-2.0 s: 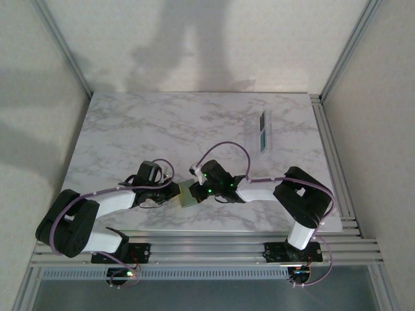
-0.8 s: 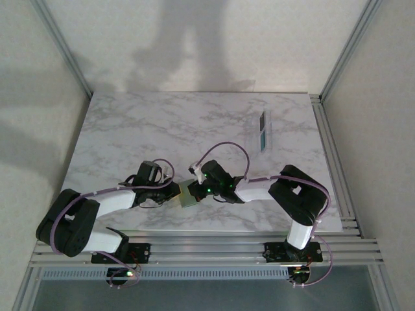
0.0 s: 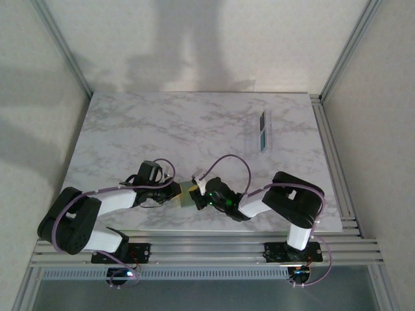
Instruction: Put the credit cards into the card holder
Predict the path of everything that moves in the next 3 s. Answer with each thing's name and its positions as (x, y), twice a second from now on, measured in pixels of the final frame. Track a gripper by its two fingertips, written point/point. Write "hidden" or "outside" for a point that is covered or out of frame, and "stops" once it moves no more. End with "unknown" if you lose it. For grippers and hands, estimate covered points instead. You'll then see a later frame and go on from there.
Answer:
robot's left gripper: (181, 192)/(181, 192) (180, 191)/(181, 191) (160, 154)/(169, 148) (127, 141)/(149, 134) (111, 153)/(135, 148) (110, 154)/(133, 149) (111, 150)/(133, 146)
robot's right gripper: (191, 191)/(191, 191) (188, 192)/(190, 190) (184, 171)/(195, 163) (240, 132)/(262, 128) (273, 167)/(296, 169) (270, 160)/(292, 161) (271, 151)/(293, 152)

